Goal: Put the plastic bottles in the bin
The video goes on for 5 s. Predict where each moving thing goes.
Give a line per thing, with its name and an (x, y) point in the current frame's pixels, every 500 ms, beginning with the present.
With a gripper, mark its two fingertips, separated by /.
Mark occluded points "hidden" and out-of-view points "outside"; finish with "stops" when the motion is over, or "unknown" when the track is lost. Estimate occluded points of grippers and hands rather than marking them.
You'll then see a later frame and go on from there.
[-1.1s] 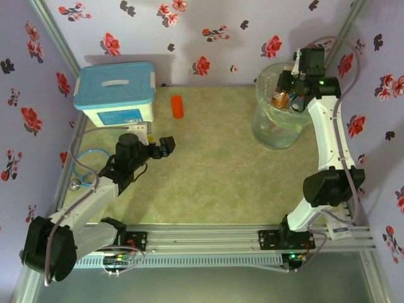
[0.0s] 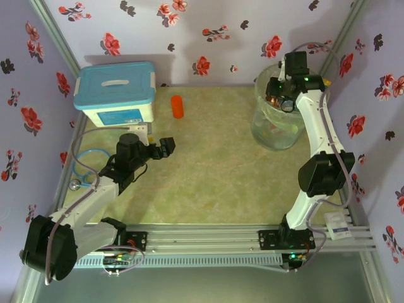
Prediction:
clear bin with plastic liner: (287, 105) (268, 112) (249, 119) (238, 122) (236, 122) (235, 122) (225, 121) (205, 123) stops
brown bottle with cream cap: (273, 96) (252, 102) (230, 109) (216, 113) (213, 114) (212, 115) (201, 115) (180, 119) stops
water bottle with blue label: (287, 104) (266, 109) (246, 114) (233, 118) (230, 118) (229, 118) (218, 118) (198, 119) stops
clear bottle with red label: hidden hidden (259, 110) (244, 114) (241, 115) (240, 116) (229, 117) (209, 117) stops
bluish bottle with blue cap: hidden hidden (268, 114) (253, 118) (250, 118) (248, 119) (236, 119) (217, 119) stops
green bottle with yellow cap: (315, 95) (296, 104) (278, 112) (265, 116) (263, 116) (262, 116) (250, 115) (230, 114) stops
robot's left gripper: (153, 139)/(172, 138) (152, 140)/(171, 139) (149, 140)/(168, 139) (145, 139)/(165, 137) (145, 138)/(165, 136) (146, 138)/(166, 137) (146, 138)/(166, 137) (138, 139)/(158, 136) (131, 137)/(152, 133) (113, 141)/(135, 135) (104, 148)/(127, 143)
robot's right gripper: (269, 91)/(275, 93) (255, 95)/(260, 96) (224, 104)/(228, 104) (209, 109)/(219, 109) (226, 97)/(239, 96) (243, 108)/(252, 108) (235, 109)/(243, 108) (211, 109)/(219, 108) (227, 91)/(242, 91) (267, 115)/(290, 119) (274, 134)/(296, 138)

